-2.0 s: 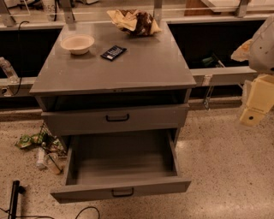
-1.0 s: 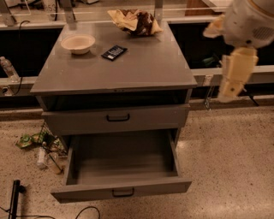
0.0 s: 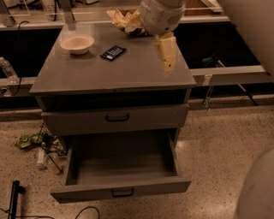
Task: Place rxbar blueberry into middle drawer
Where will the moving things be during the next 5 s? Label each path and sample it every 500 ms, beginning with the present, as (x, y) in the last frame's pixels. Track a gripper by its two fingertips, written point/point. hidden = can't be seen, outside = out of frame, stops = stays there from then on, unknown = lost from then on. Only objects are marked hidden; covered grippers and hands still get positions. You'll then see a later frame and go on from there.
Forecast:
robot gripper: (167, 74)/(127, 30) (164, 75)/(124, 31) (159, 68)/(117, 29) (152, 57)/(110, 25) (149, 49)/(106, 23) (143, 50)/(101, 29) (134, 53)/(95, 40) (132, 56)/(97, 43) (131, 55)/(94, 41) (128, 55)/(92, 40) (127, 56)/(91, 41)

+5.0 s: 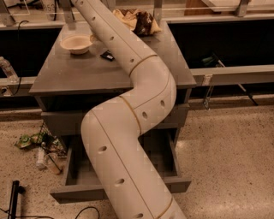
dark blue rxbar blueberry: (114, 53) (114, 53) hidden hidden hidden hidden (114, 51) (114, 50) (113, 46) (112, 43) (113, 29)
robot gripper: (127, 56)/(91, 41) (124, 58)/(91, 45) (121, 59)/(94, 50) (118, 57)/(104, 50) (117, 56)/(107, 50) (117, 55)/(108, 50) (116, 53)/(107, 48) (117, 51)/(106, 46) (119, 49)/(104, 42) (118, 49)/(105, 39) (118, 38)/(109, 22)

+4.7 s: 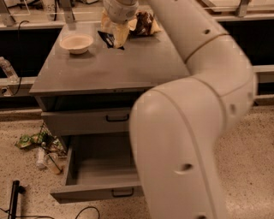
dark blue rxbar blueberry: (110, 41) (114, 24) (106, 40) (95, 85) (96, 113) (111, 129) (120, 139) (126, 145) (128, 149) (129, 151) (130, 153)
robot gripper: (116, 47)/(105, 35) (118, 34)/(110, 16) (108, 52)/(103, 31) (95, 97)/(93, 76) (94, 123)/(94, 103) (108, 139)/(110, 121) (118, 148)/(120, 131) (123, 154)/(125, 137) (125, 158)/(127, 142) (126, 160)/(128, 144) (128, 162)/(129, 147)

